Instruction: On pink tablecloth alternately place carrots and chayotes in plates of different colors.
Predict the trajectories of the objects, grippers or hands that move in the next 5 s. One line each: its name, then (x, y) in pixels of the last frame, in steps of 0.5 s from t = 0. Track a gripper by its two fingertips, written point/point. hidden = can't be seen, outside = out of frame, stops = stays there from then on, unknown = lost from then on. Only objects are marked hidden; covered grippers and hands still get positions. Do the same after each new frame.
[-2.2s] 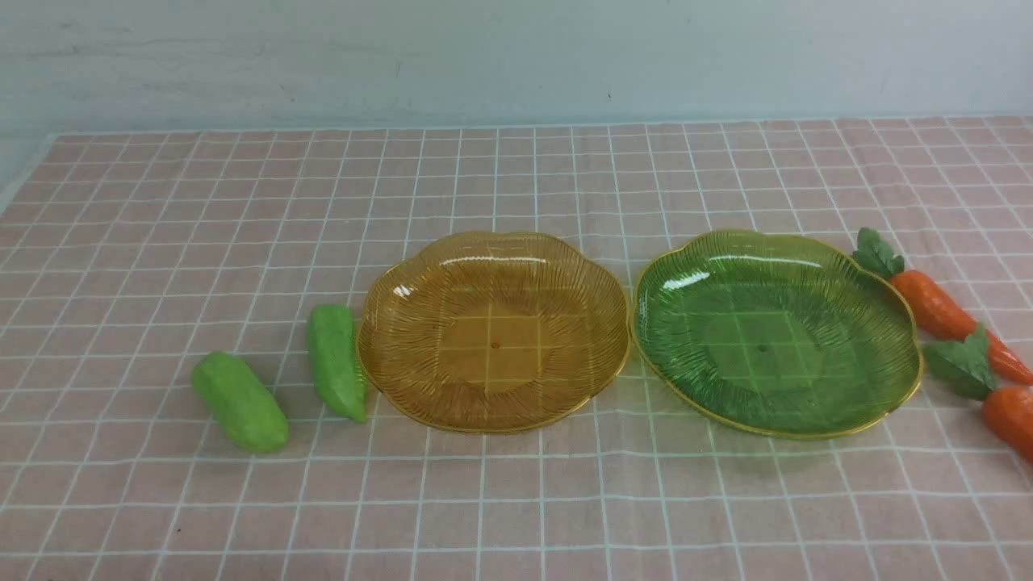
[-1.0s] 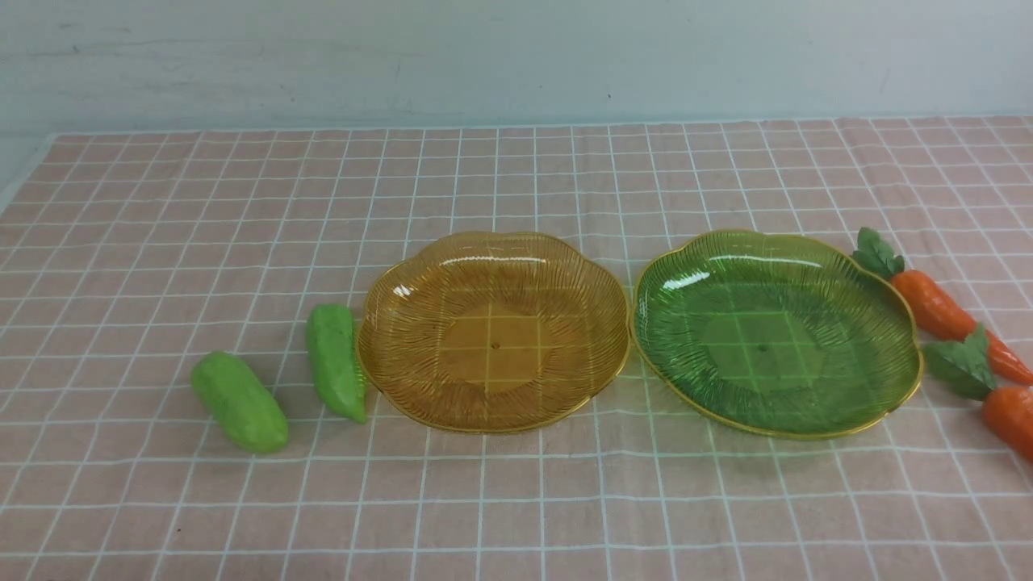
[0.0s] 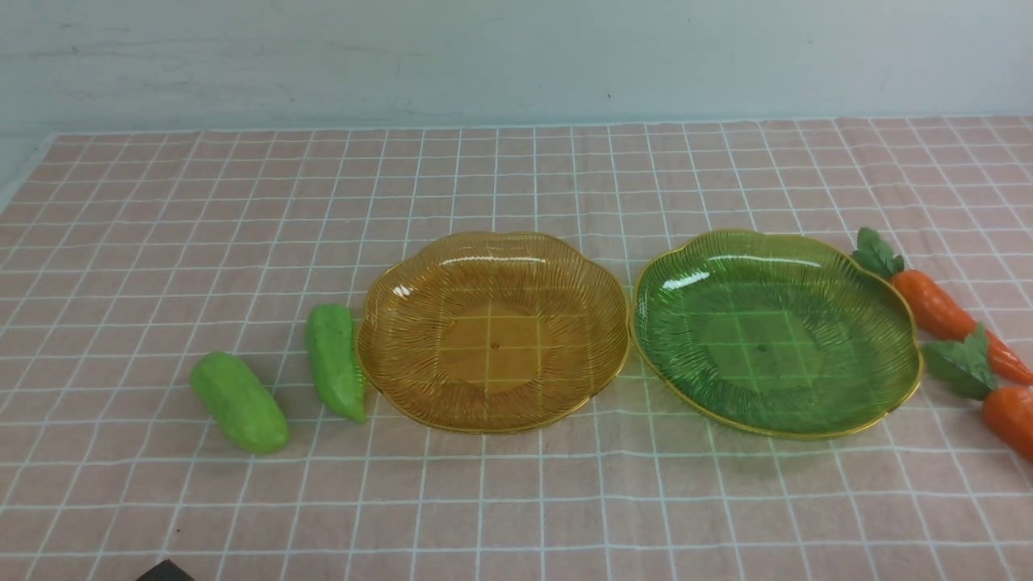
orange carrot with leaves: (1007, 410) (1007, 410) (1007, 410) (1007, 410) (1002, 346) (952, 289) (775, 321) (776, 345) stops
orange carrot with leaves: (939, 308) (939, 308) (939, 308) (939, 308) (942, 307) (944, 307) (944, 307) (944, 307) (954, 288) (897, 288) (807, 313)
robot's left gripper: outside outside outside outside outside outside outside outside outside outside (183, 524)/(235, 506)
robot's right gripper: outside outside (1031, 450)/outside outside outside (945, 291)/(979, 298) (805, 261)/(868, 264) (934, 304)/(996, 283) (939, 331)/(987, 308) (913, 227)/(941, 226) (812, 287)/(864, 287)

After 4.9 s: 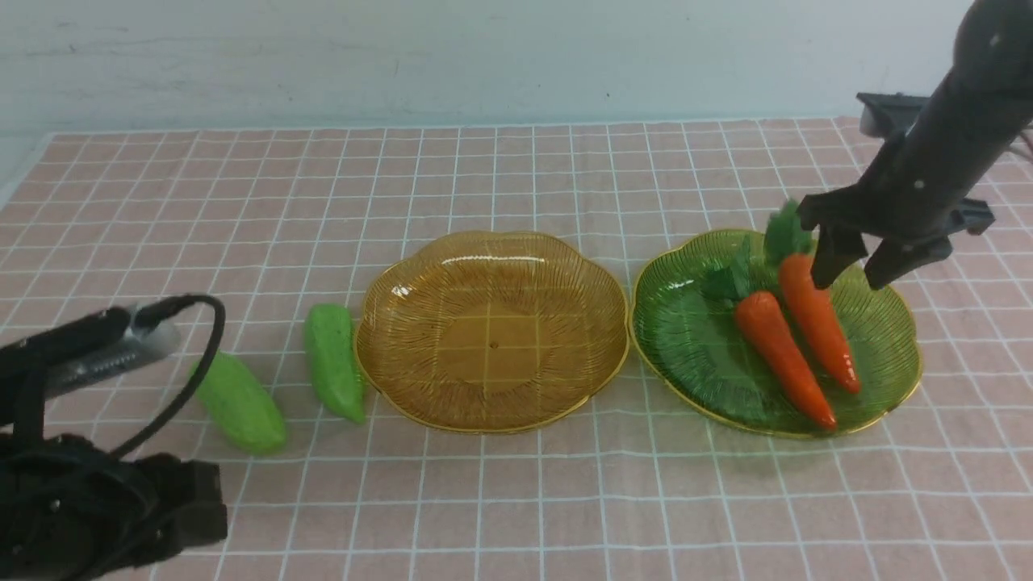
orange carrot with leaves: (812, 303) (797, 331) stops
green chayote: (239, 402) (239, 402) (238, 403) (263, 379) (333, 313) (416, 314) (431, 320) (410, 320) (426, 319) (439, 318) (431, 320)
green chayote: (336, 361) (336, 361) (336, 361) (336, 361) (336, 361) (336, 361) (336, 361) (331, 363) (308, 353) (376, 311) (476, 298)
robot's left gripper: (184, 569)/(229, 553) (217, 412)/(289, 385) (245, 435)/(309, 406) (232, 425)/(266, 416) (453, 321)/(492, 318) (306, 252)/(384, 251) (313, 321)/(374, 301) (299, 308)/(331, 301) (492, 234)/(523, 223) (520, 235)/(570, 219) (536, 200)/(540, 199)
robot's right gripper: (837, 266)/(872, 267) (829, 238)/(910, 239) (848, 218)/(924, 217) (852, 217)/(925, 213) (1012, 252)/outside (1021, 260)/outside (1007, 260)/(1027, 258) (1007, 260)/(1026, 258) (1010, 257)/(1030, 255) outside outside

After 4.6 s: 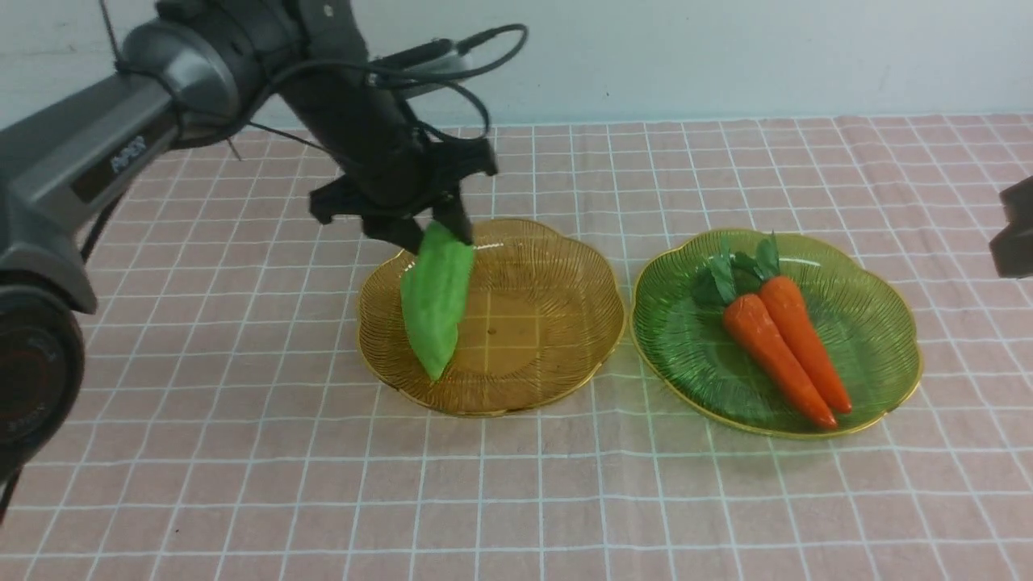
green chayote: (437, 295) (490, 300) (521, 302) stops
robot's left gripper: (518, 226)/(568, 211) (537, 184)/(538, 184) (540, 63)/(540, 63) (410, 82)/(410, 82) (198, 389)/(198, 389) (226, 531)/(226, 531) (220, 559)/(220, 559) (95, 574)/(95, 574) outside stops

